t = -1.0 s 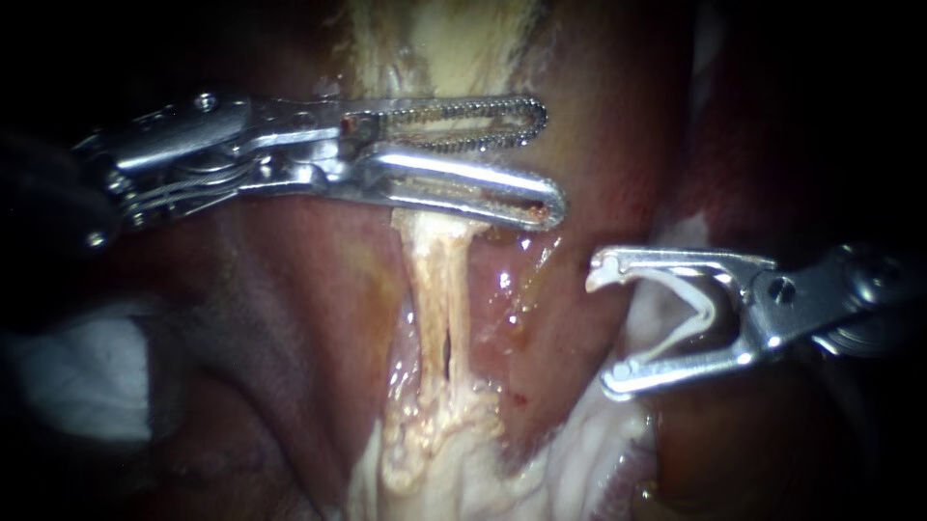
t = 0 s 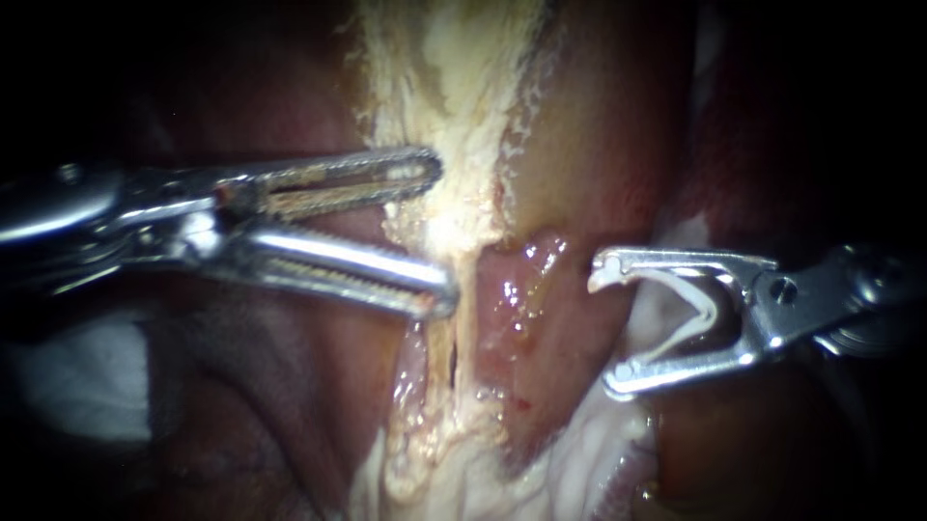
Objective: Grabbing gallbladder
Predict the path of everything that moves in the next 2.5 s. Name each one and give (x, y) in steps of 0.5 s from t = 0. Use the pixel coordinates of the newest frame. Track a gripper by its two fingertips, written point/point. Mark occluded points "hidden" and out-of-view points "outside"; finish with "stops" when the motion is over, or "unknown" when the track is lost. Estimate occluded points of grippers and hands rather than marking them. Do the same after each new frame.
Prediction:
pale yellow gallbladder: (450, 110) (449, 110) (450, 110) (458, 108) (466, 106) (472, 104)
left gripper: (440, 165)/(456, 294) (361, 174)/(387, 294) (400, 175)/(437, 272) (423, 171)/(449, 240) (446, 167)/(461, 208) (465, 164)/(471, 182)

